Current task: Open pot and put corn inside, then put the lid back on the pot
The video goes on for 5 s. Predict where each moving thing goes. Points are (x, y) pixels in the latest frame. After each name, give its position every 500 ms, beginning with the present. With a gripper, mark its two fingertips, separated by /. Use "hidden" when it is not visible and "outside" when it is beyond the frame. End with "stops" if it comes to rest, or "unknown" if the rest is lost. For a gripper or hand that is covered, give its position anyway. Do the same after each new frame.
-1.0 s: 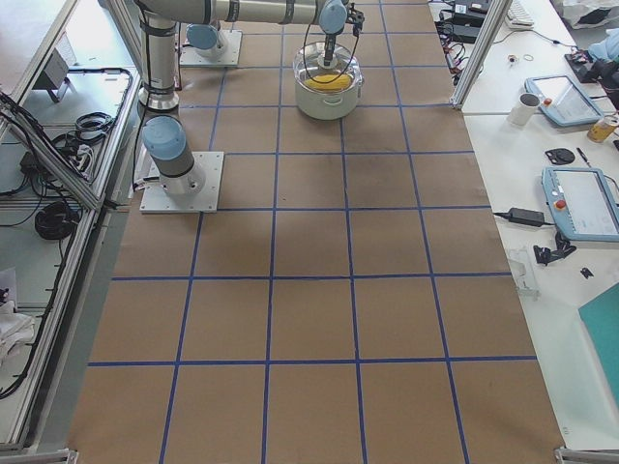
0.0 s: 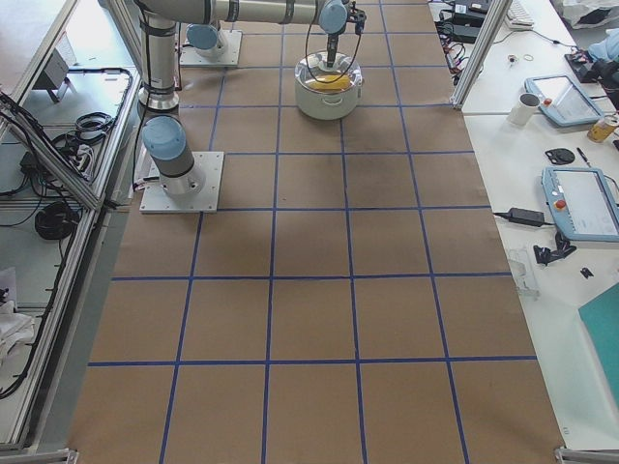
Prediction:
robot's right gripper: (331, 56)/(330, 67) (335, 52)/(334, 67) (354, 41)/(352, 59) (369, 49)/(363, 68) (371, 56)/(364, 75) (370, 57)/(362, 76) (370, 59)/(362, 77) (369, 61)/(361, 79) (366, 63)/(358, 80) (362, 65)/(354, 82) (362, 67)/(355, 83)

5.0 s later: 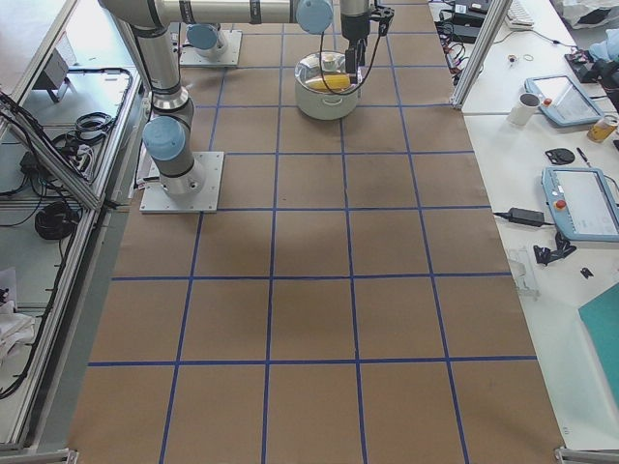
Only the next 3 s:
robot's right gripper: (362, 67)/(355, 83) (362, 67)/(354, 83) (362, 66)/(355, 83) (364, 66)/(357, 83) (359, 57)/(353, 75) (352, 58)/(348, 77) (351, 57)/(348, 75)

